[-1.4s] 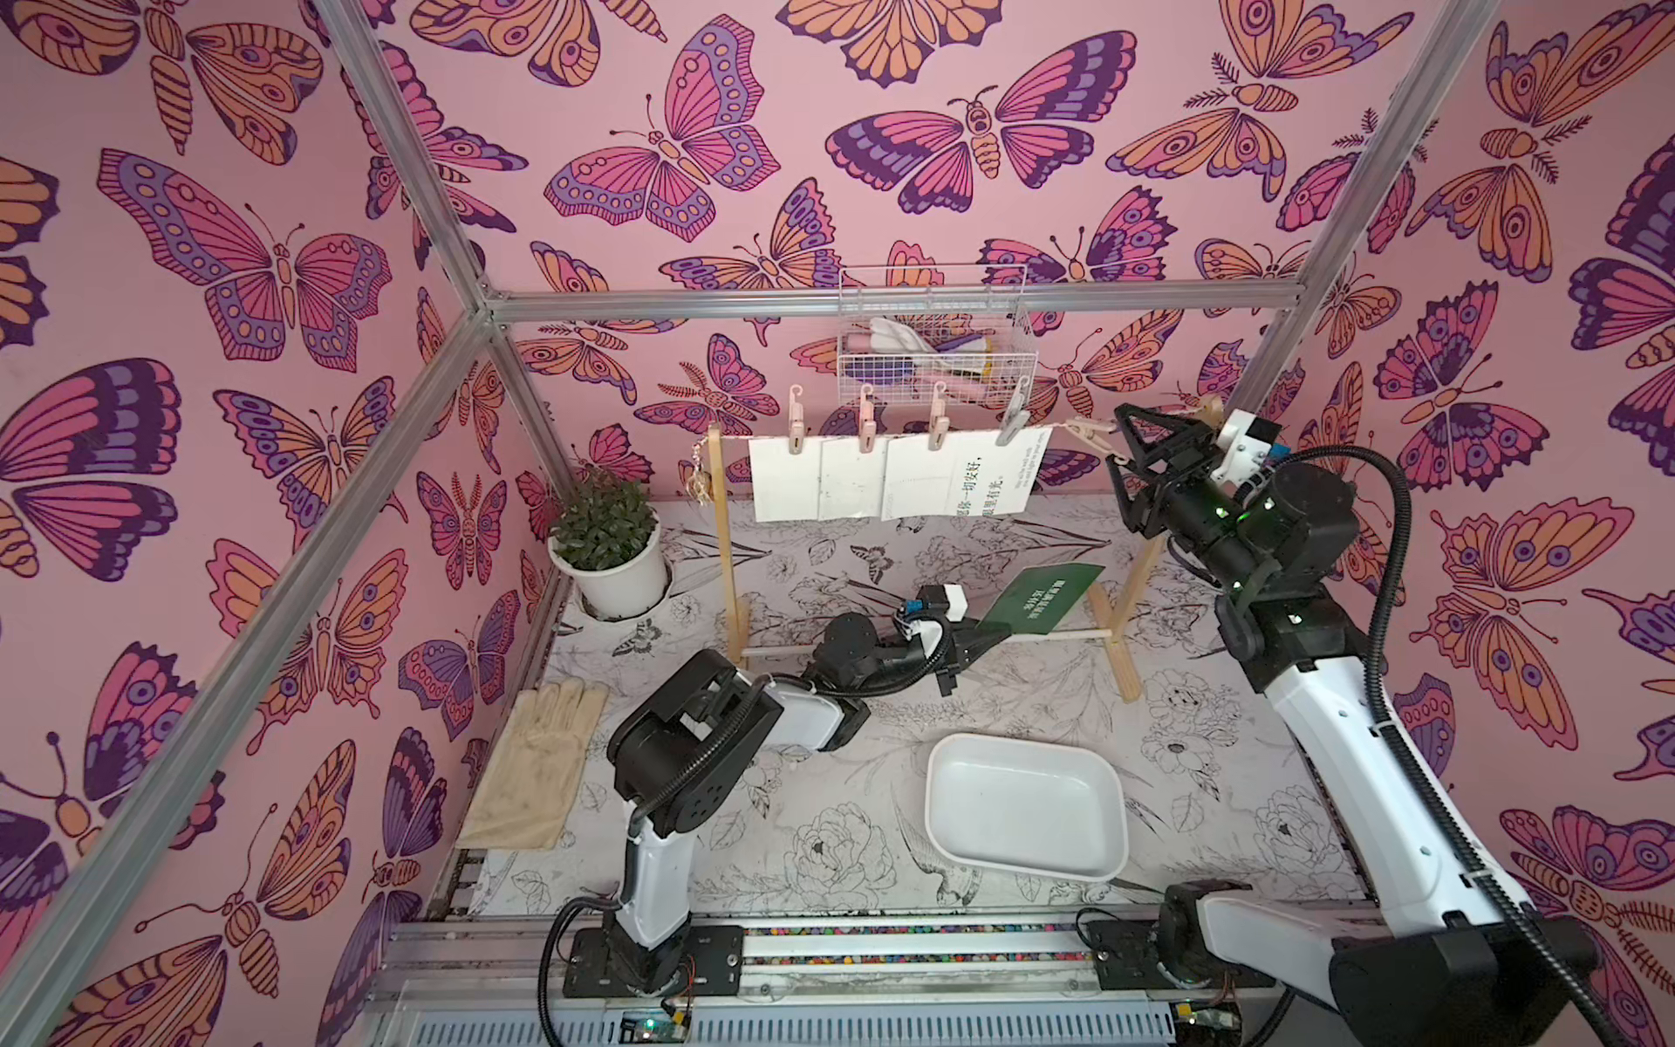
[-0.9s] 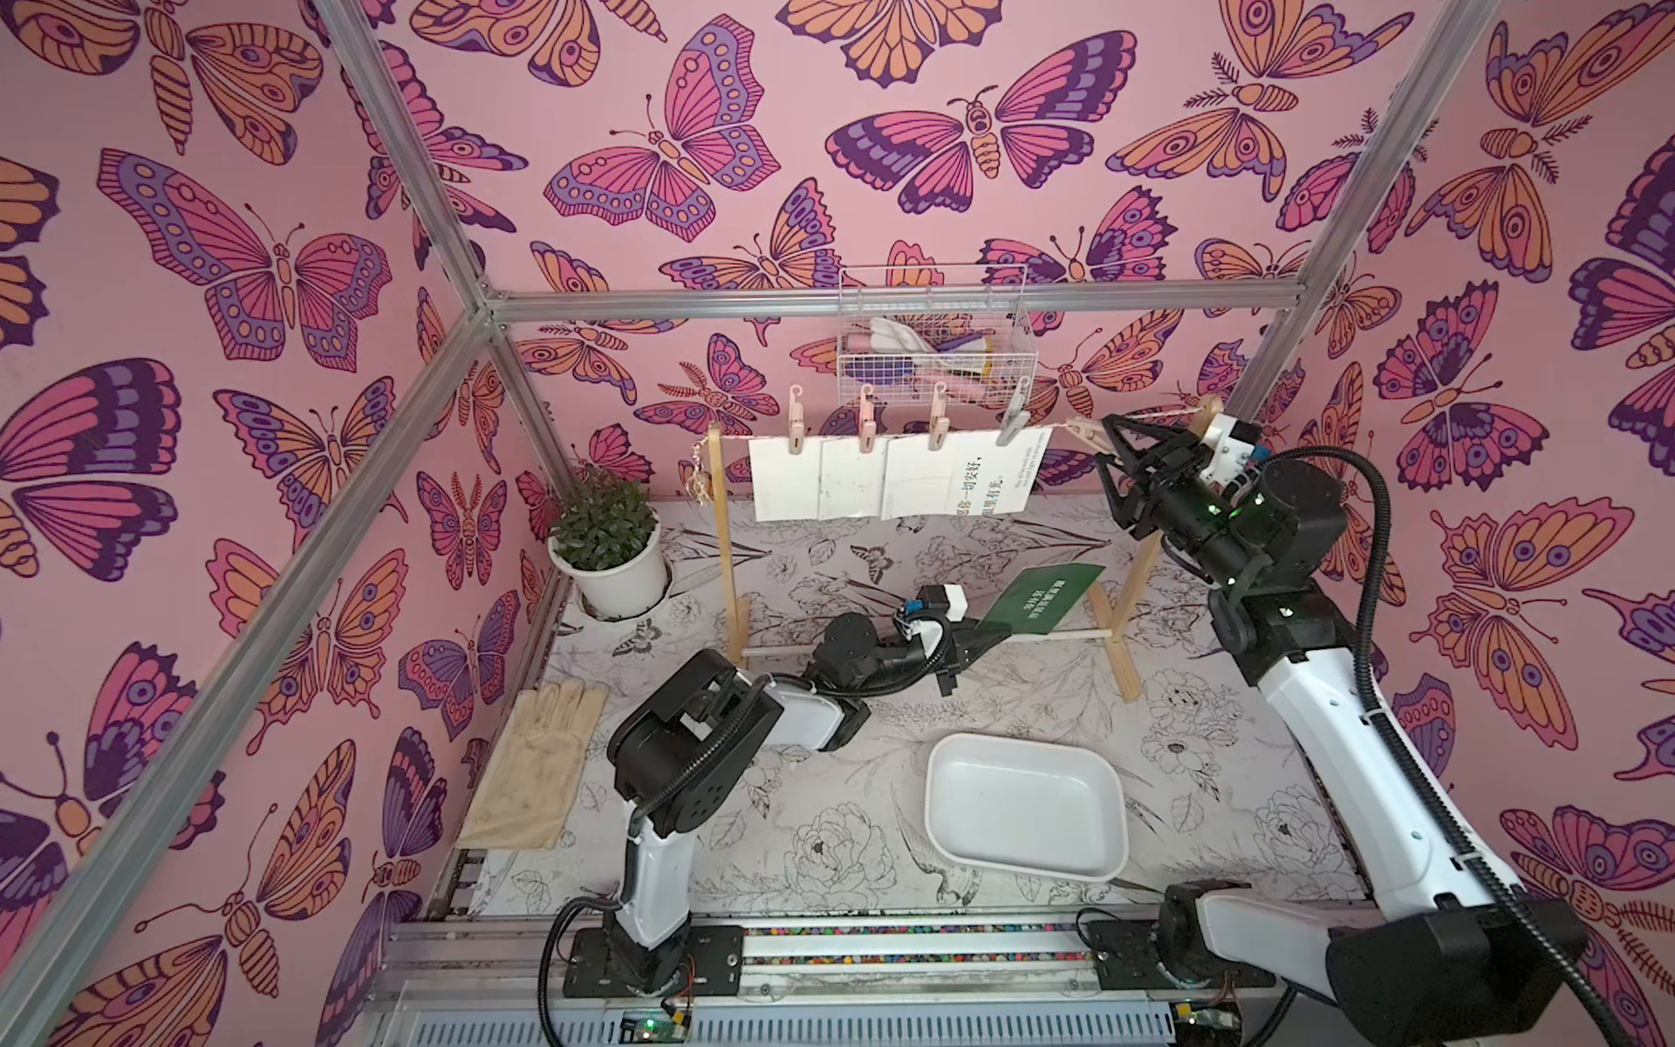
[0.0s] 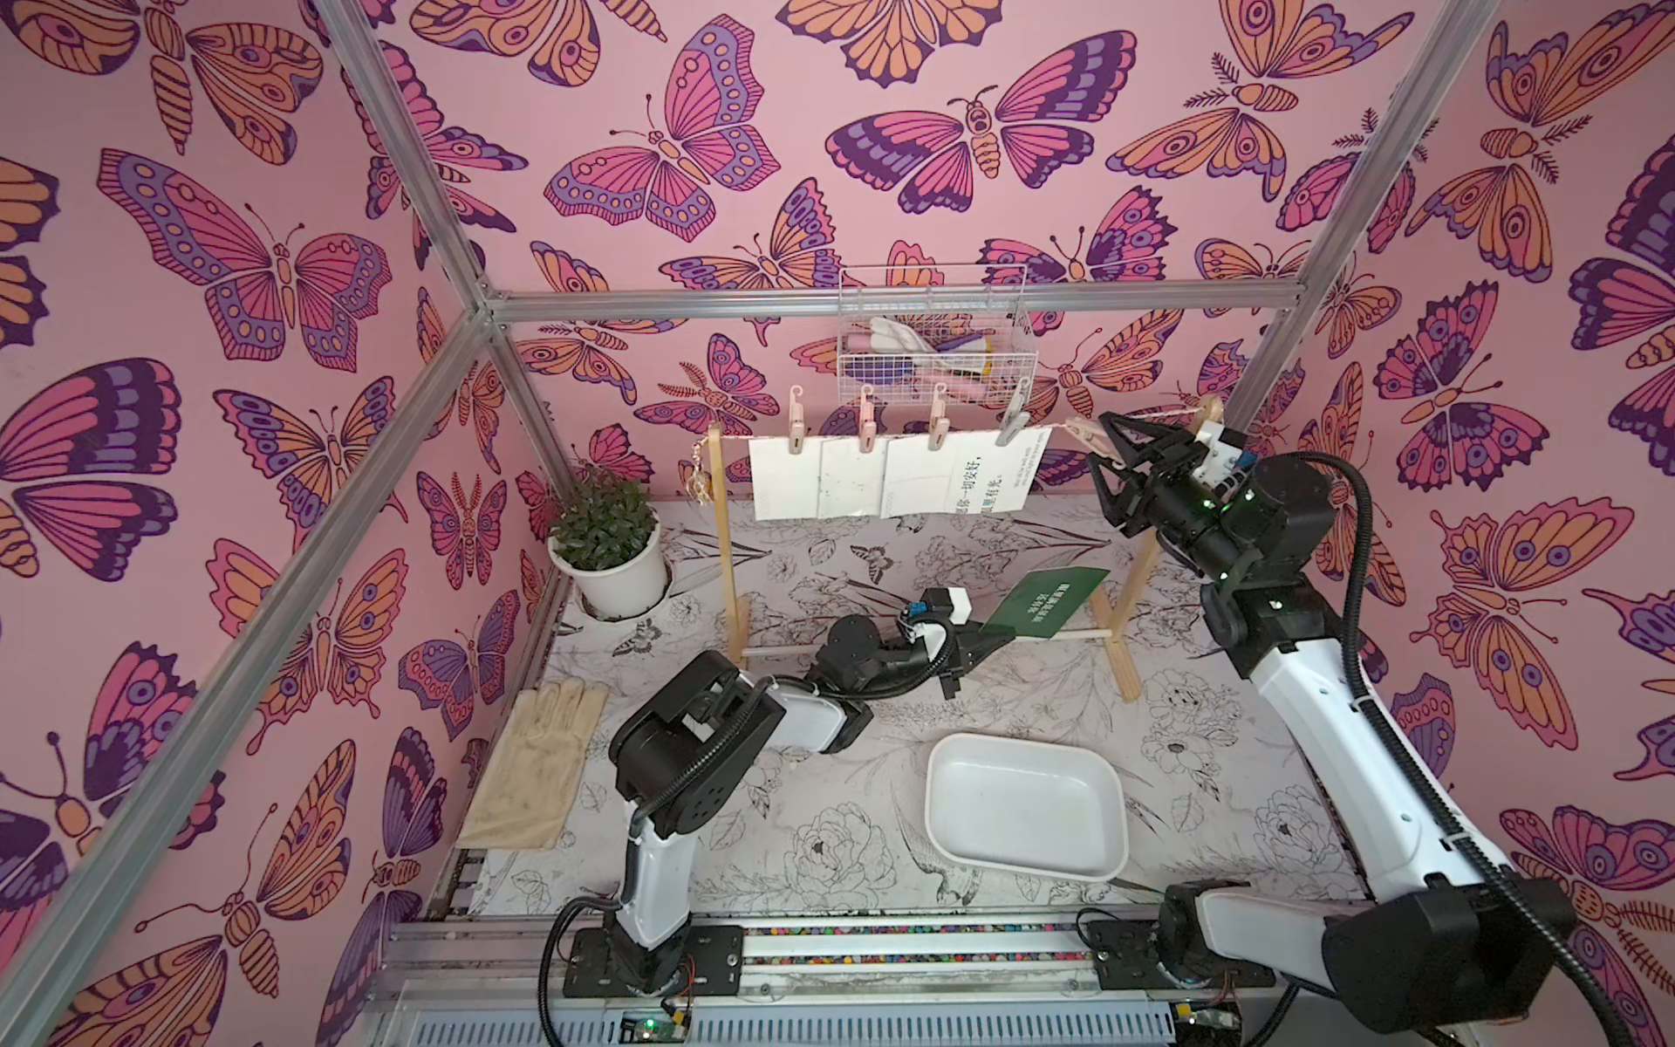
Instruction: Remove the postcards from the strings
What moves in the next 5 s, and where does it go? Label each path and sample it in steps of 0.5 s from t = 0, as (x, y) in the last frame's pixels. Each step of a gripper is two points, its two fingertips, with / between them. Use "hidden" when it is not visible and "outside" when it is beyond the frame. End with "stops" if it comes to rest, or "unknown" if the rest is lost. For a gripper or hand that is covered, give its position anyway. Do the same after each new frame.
green postcard: (1044, 602) (1041, 599) (1038, 595) (989, 609) (882, 652) (815, 690) (796, 748) (797, 776) stops
pink clothespin: (1091, 437) (1100, 448) (1109, 459) (1096, 485) (1023, 526) (986, 645) (1014, 762) (1018, 796) (1005, 811) stops
left gripper: (1015, 628)/(1015, 633) (1012, 627)/(1012, 632) (1009, 626)/(1009, 631) (969, 645)/(969, 651) (885, 701)/(887, 709) (821, 741)/(824, 749) (797, 789)/(800, 797) (793, 808)/(796, 821) (793, 768)/(796, 803) (846, 693)/(856, 734) (934, 595)/(957, 632)
right gripper: (1099, 414)/(1089, 455) (1109, 430)/(1101, 463) (1119, 446)/(1113, 471) (1106, 475)/(1101, 493) (1031, 516)/(1029, 529) (990, 633)/(990, 647) (1015, 745)/(1015, 759) (1016, 762)/(1017, 780) (1017, 698)/(1040, 739) (1035, 594)/(1044, 639) (1064, 463)/(1034, 500)

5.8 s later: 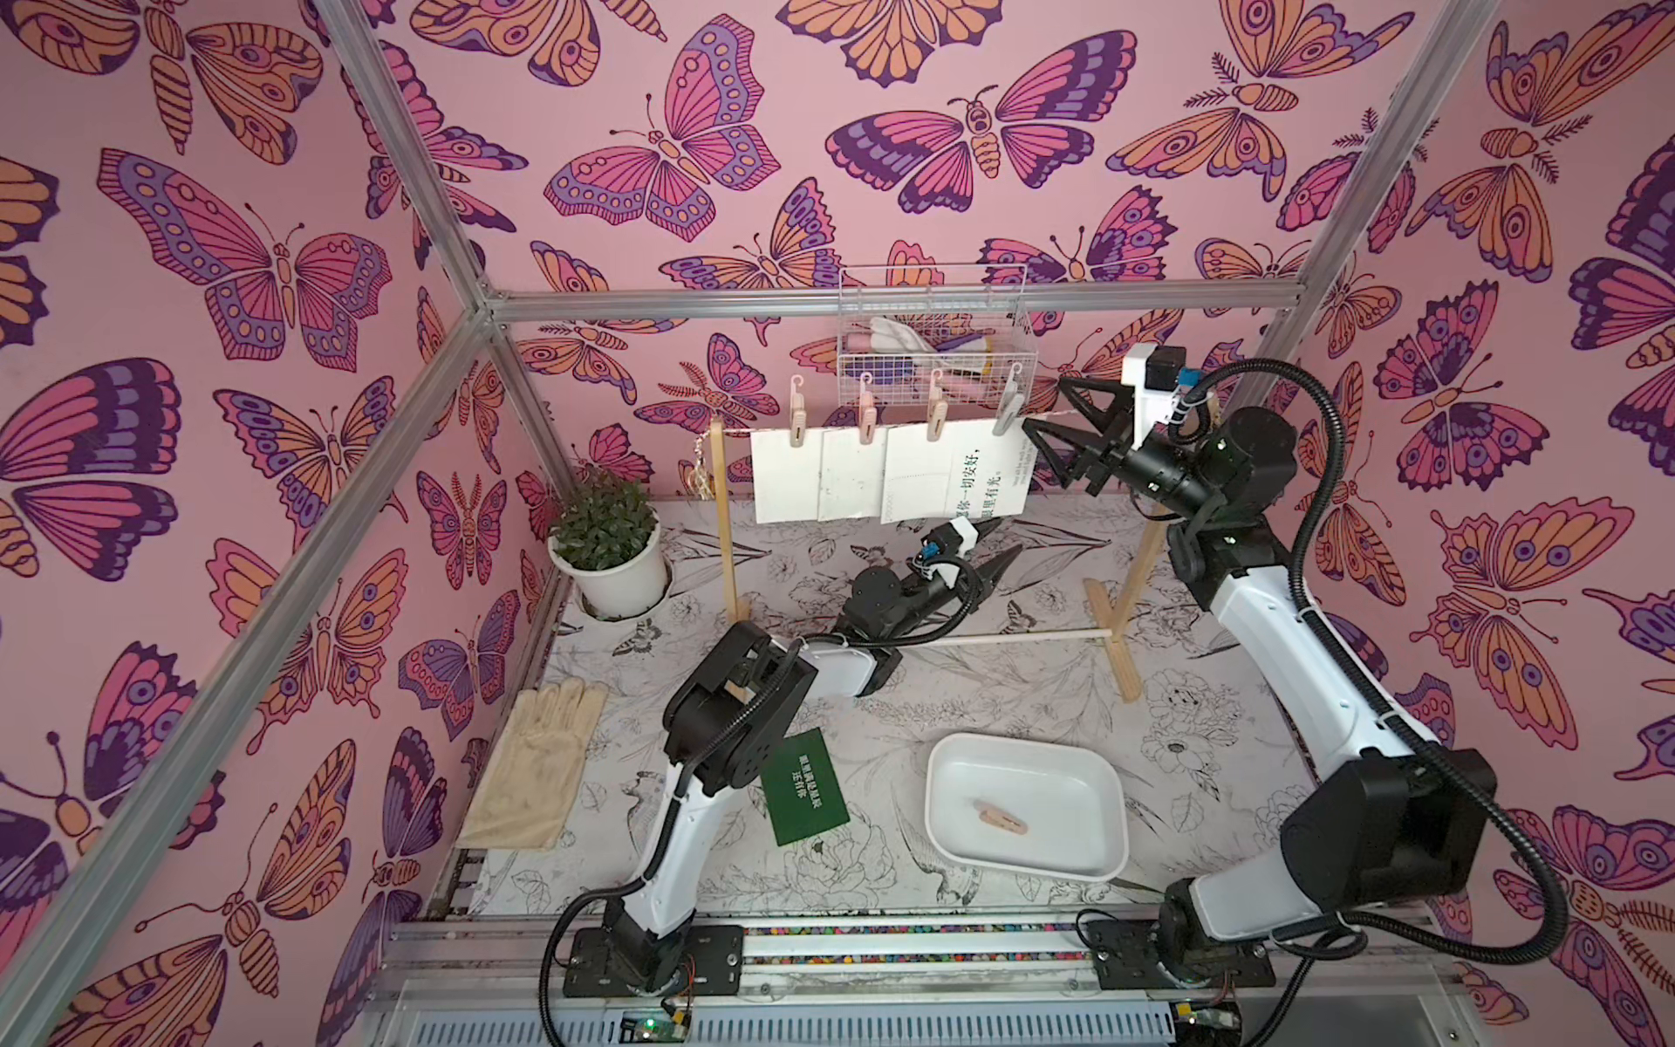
left gripper: (997, 521)/(1021, 547) (1000, 518)/(1021, 534) (999, 518)/(1020, 528) (1003, 513)/(1023, 521) stops
right gripper: (1060, 380)/(1021, 421) (1060, 372)/(1026, 427) (1047, 357)/(1018, 420) (1023, 370)/(1001, 425) stops

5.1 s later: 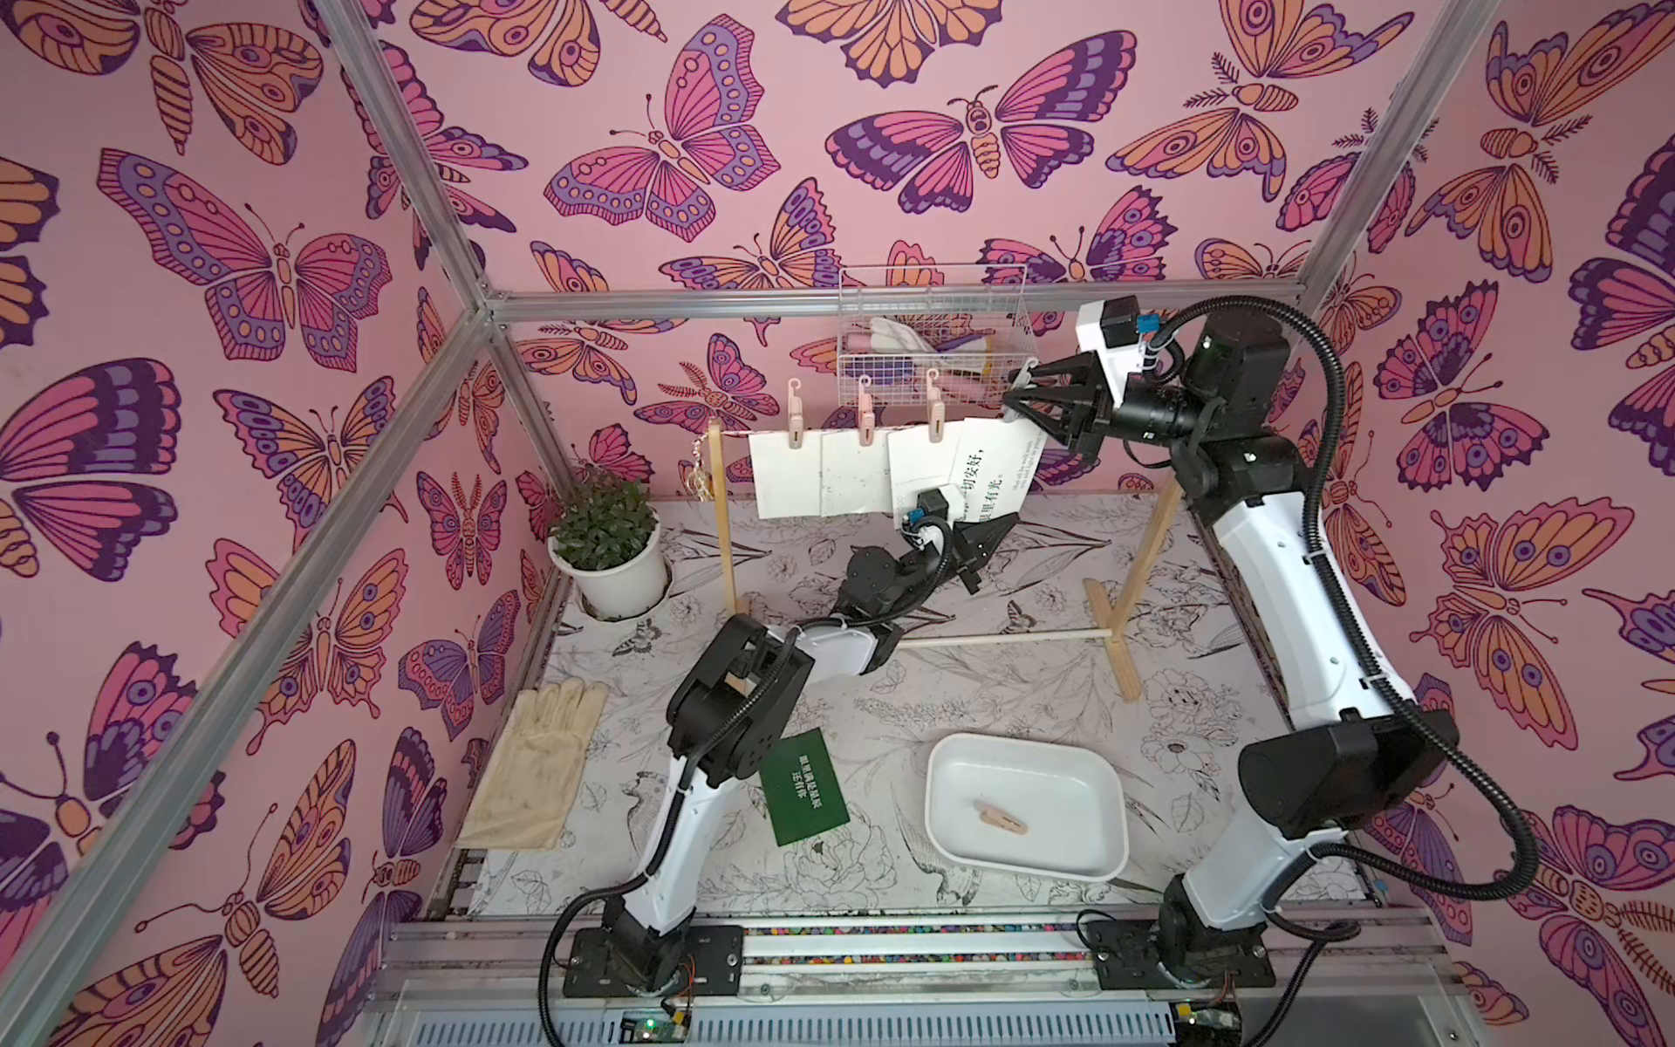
white postcard with text: (995, 471) (1004, 500) (1010, 547) (923, 625) (805, 674) (771, 730) (774, 771) stops
grey clothespin: (1018, 393) (1024, 392) (1047, 400) (1029, 542) (1007, 653) (994, 710) (989, 717) (987, 743) (987, 762) (985, 778) (976, 784)
left gripper: (1010, 513)/(1018, 516) (1016, 543)/(1023, 548) (1018, 597)/(1021, 602) (951, 683)/(954, 690) (847, 722)/(853, 730) (797, 771)/(801, 779) (812, 797)/(814, 816) (814, 791)/(814, 867) (857, 750)/(864, 797) (897, 705)/(909, 718) (896, 683)/(907, 692)
right gripper: (1026, 374)/(1002, 398) (1035, 375)/(1008, 398) (1057, 387)/(1029, 408) (1042, 525)/(1009, 543) (1016, 637)/(988, 655) (996, 695)/(973, 713) (992, 704)/(968, 722) (990, 727)/(968, 743) (992, 743)/(971, 757) (996, 752)/(972, 767) (1002, 726)/(969, 750)

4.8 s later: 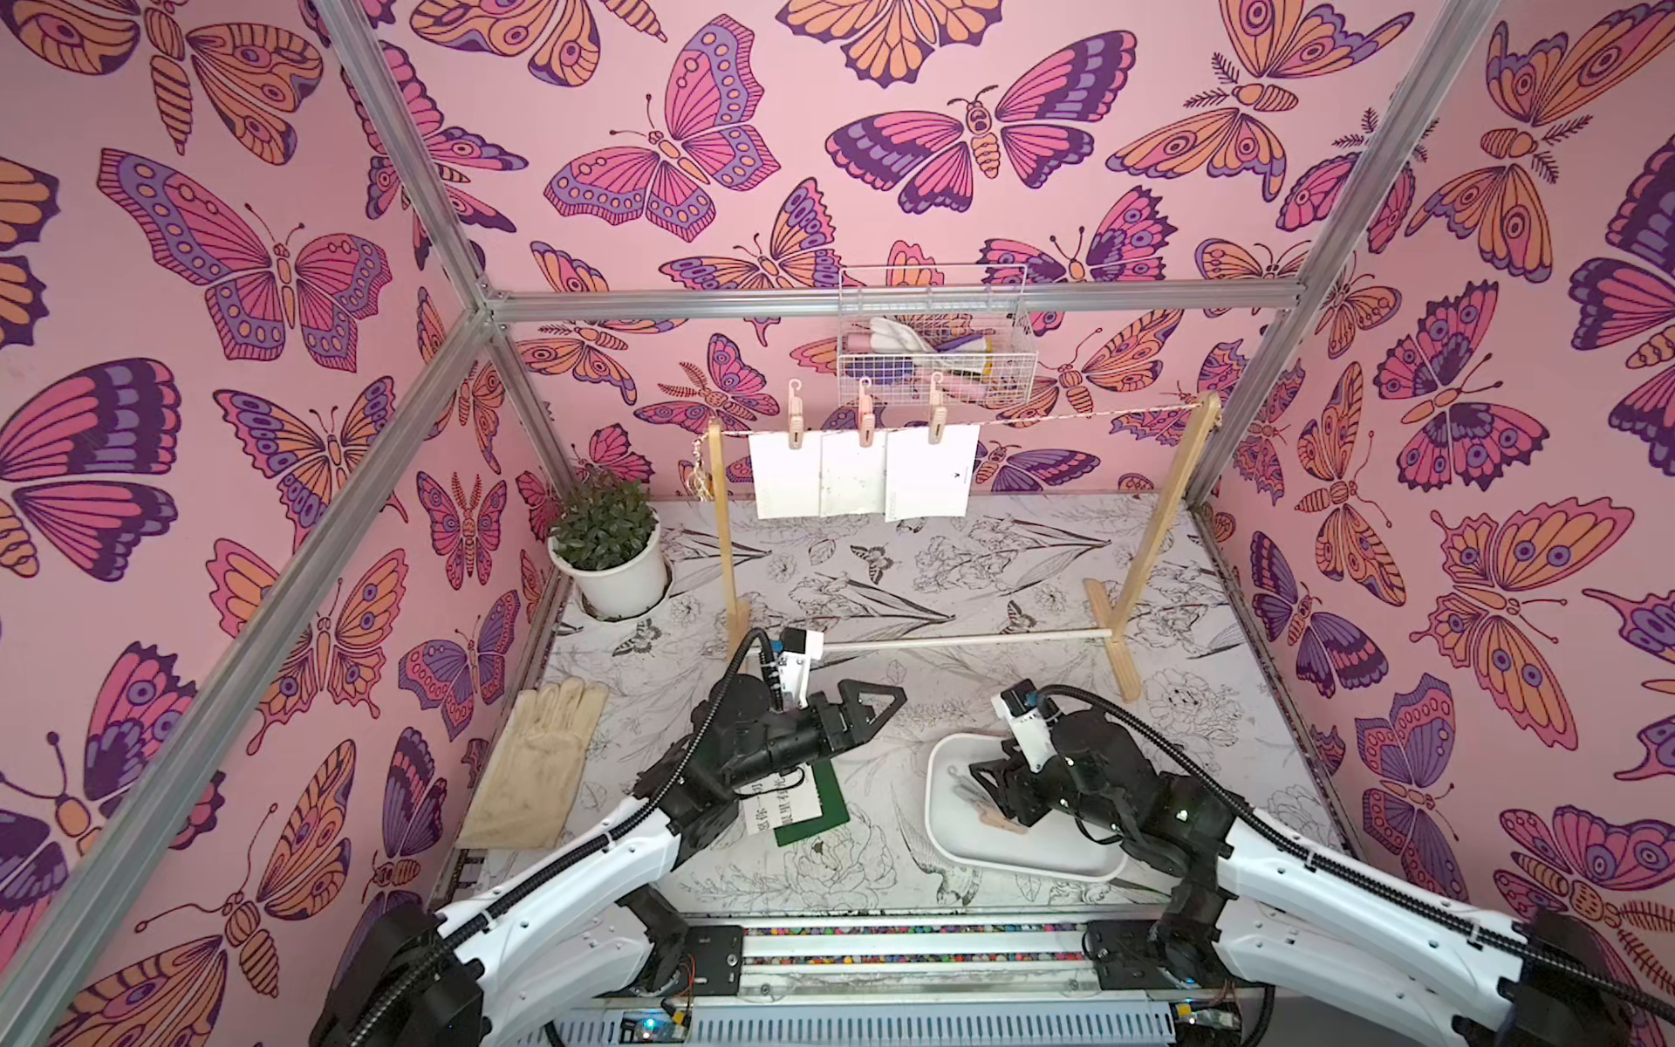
left gripper: (895, 686)/(906, 696) (898, 678)/(908, 686) (896, 650)/(927, 667) (900, 628)/(937, 649) (907, 618)/(944, 641) (904, 605)/(943, 633) (909, 585)/(946, 616) (915, 557)/(951, 590) (921, 526)/(955, 563) (913, 516)/(953, 542) (909, 513)/(948, 531)
right gripper: (1000, 746)/(968, 767) (1005, 696)/(971, 725) (981, 612)/(947, 656) (965, 508)/(929, 551) (959, 431)/(926, 465) (958, 405)/(929, 436) (968, 386)/(942, 415) (969, 369)/(945, 399) (966, 353)/(945, 385) (974, 359)/(953, 395) (965, 367)/(946, 404)

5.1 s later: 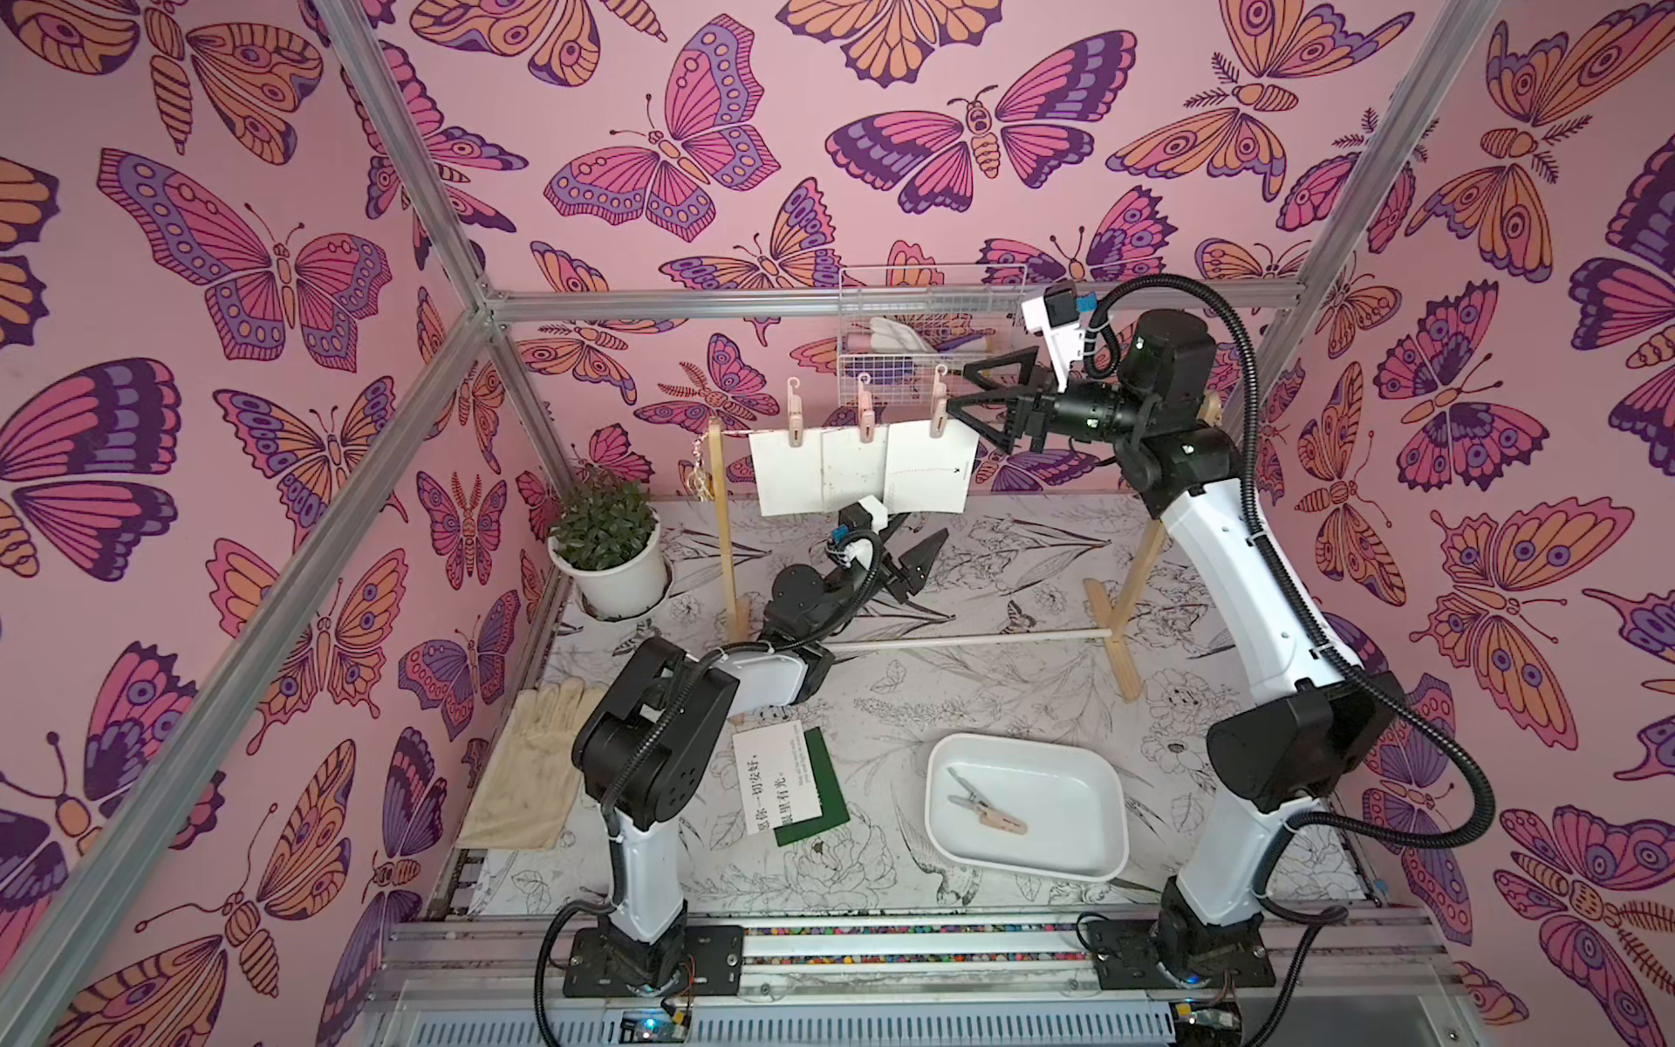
plain white postcard: (929, 466) (929, 476) (929, 471) (926, 474) (923, 476) (921, 476) (921, 476) (921, 484) (932, 503) (942, 531) (845, 605)
pink clothespin: (937, 403) (937, 411) (937, 408) (937, 406) (940, 408) (940, 408) (940, 411) (940, 411) (953, 403) (974, 400) (1000, 550)
left gripper: (908, 513)/(947, 529) (885, 500)/(932, 521) (892, 516)/(940, 529) (907, 521)/(941, 528) (919, 517)/(933, 520) (919, 513)/(929, 516) (921, 513)/(929, 516) (921, 523)/(929, 526) (932, 547)/(940, 552) (942, 576)/(947, 581) (864, 657)/(869, 665)
right gripper: (963, 369)/(945, 406) (960, 369)/(945, 406) (958, 372)/(945, 408) (947, 378)/(935, 417) (945, 383)/(927, 423) (945, 387)/(929, 416) (945, 390)/(929, 411) (945, 390)/(929, 406) (958, 382)/(942, 398) (979, 380)/(960, 393) (1010, 526)/(987, 542)

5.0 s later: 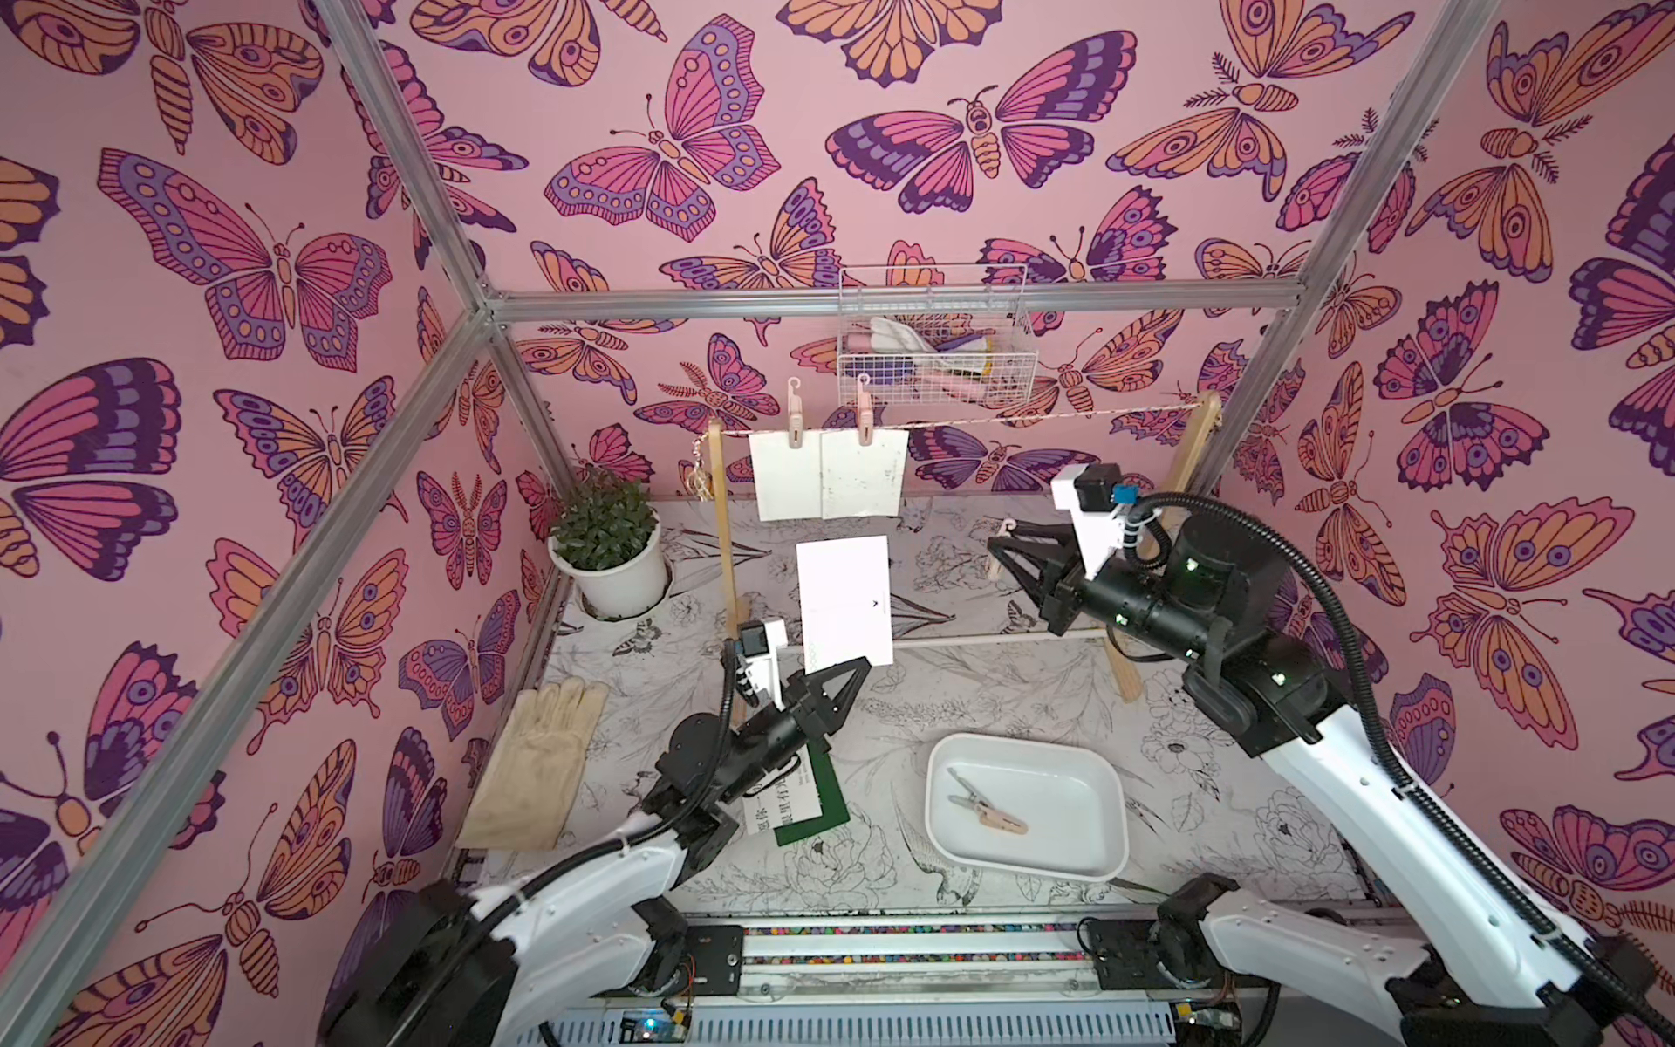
plain white postcard: (845, 605) (837, 698) (819, 759) (819, 790) stops
pink clothespin: (1000, 550) (1002, 678) (999, 777) (989, 799) (979, 775) stops
left gripper: (864, 657)/(869, 665) (842, 746)/(847, 754) (818, 800)/(825, 812) (808, 775)/(834, 813) (841, 702)/(857, 715) (844, 599)/(902, 635) (827, 523)/(884, 548) (819, 513)/(882, 516) (840, 511)/(876, 508) (852, 506)/(868, 504) (853, 503)/(864, 503)
right gripper: (1010, 526)/(987, 542) (1008, 659)/(989, 673) (995, 744)/(978, 757) (996, 750)/(970, 768) (983, 672)/(952, 699) (936, 432)/(908, 475) (918, 389)/(900, 413) (913, 369)/(895, 408) (891, 380)/(874, 422) (878, 383)/(862, 430) (872, 387)/(856, 435)

